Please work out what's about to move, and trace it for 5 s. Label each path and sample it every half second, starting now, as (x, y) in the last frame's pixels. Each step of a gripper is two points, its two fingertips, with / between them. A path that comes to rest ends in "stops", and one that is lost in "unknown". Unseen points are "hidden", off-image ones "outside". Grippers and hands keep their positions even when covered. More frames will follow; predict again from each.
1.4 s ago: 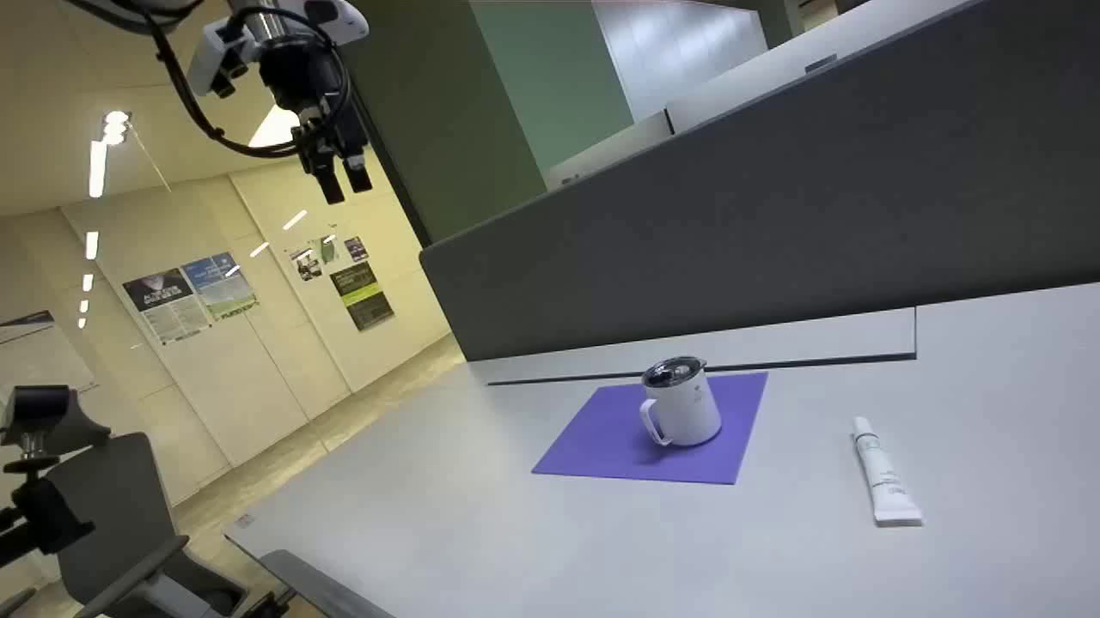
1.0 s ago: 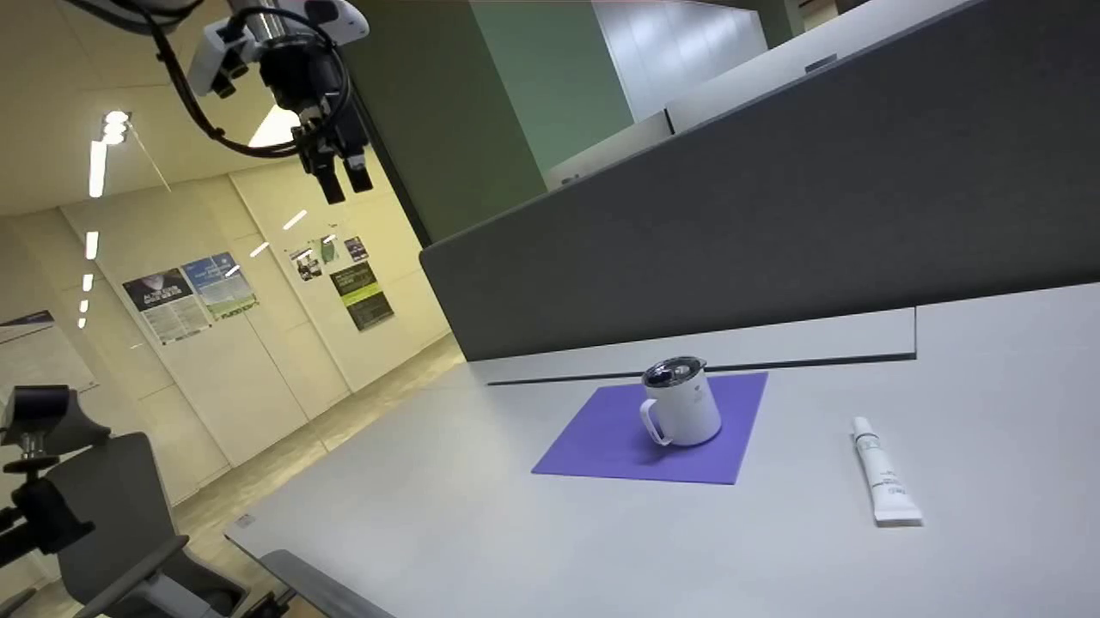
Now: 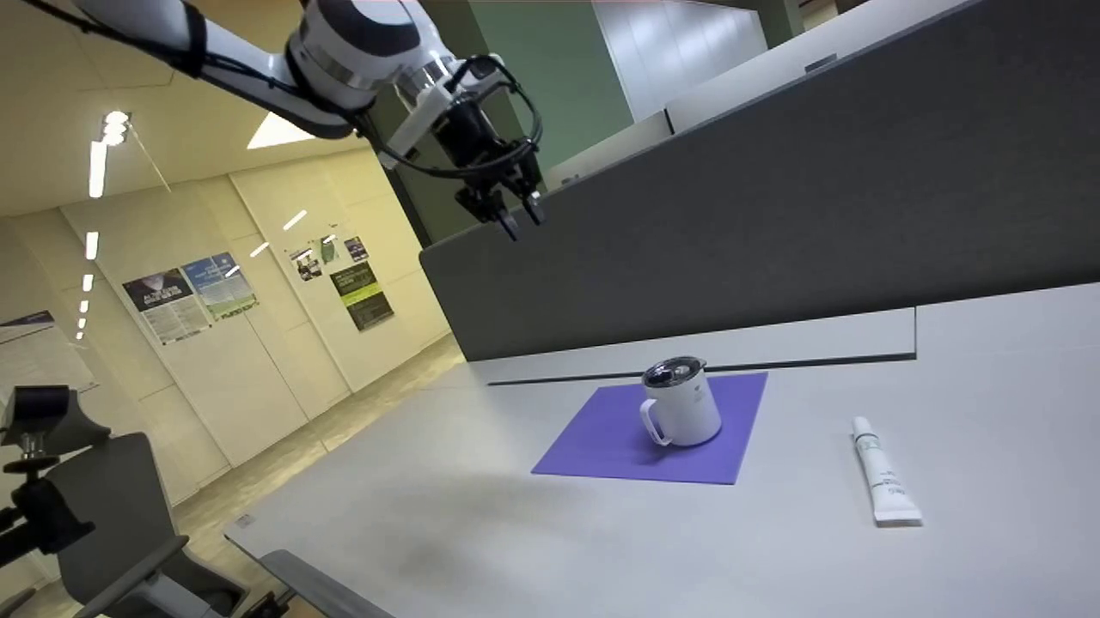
gripper: (540, 218)/(517, 235) (604, 274)/(604, 274) (604, 278)/(604, 278) (608, 280)/(608, 280) (627, 303)/(627, 304) (647, 339)/(647, 340) (661, 359)/(661, 359) (662, 370)/(662, 370) (664, 375)/(664, 375) (670, 372)/(669, 372) (672, 369)/(672, 369)

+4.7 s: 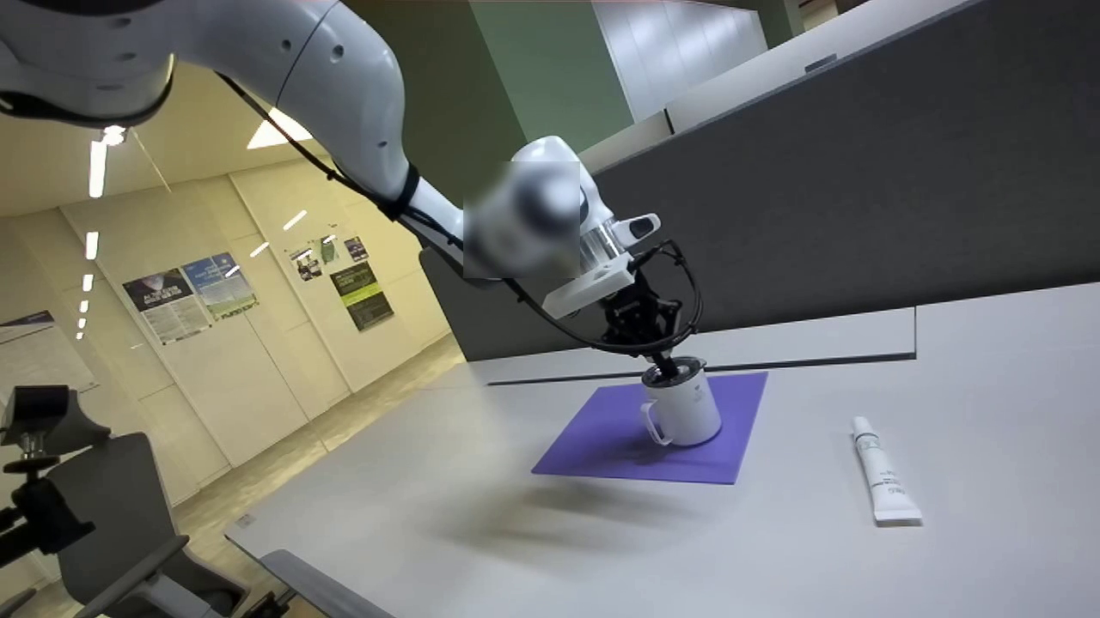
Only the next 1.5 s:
gripper: (672, 371)/(672, 371) (671, 347)/(671, 347) (659, 287)/(655, 289) (669, 256)/(637, 274)

